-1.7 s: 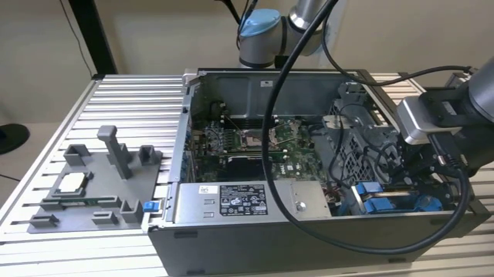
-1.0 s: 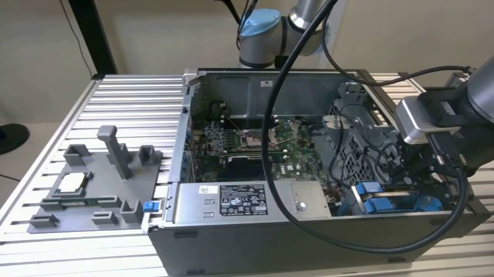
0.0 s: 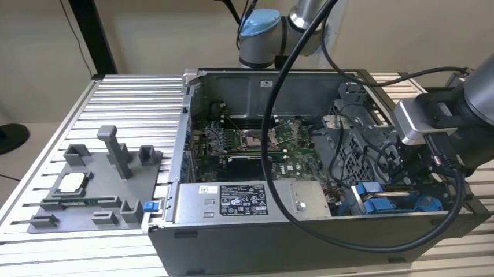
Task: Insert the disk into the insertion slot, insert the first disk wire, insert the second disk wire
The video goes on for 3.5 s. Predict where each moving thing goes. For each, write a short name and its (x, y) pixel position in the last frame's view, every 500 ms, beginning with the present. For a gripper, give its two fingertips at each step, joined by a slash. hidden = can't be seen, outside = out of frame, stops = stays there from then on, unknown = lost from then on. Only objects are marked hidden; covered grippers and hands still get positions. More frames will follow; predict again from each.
gripper: (397, 177)/(397, 177) (397, 178)/(397, 178) (397, 179)/(397, 179) (395, 182)/(395, 182) (391, 170)/(401, 193) (391, 150)/(414, 202) (397, 140)/(423, 193) (404, 129)/(432, 183)

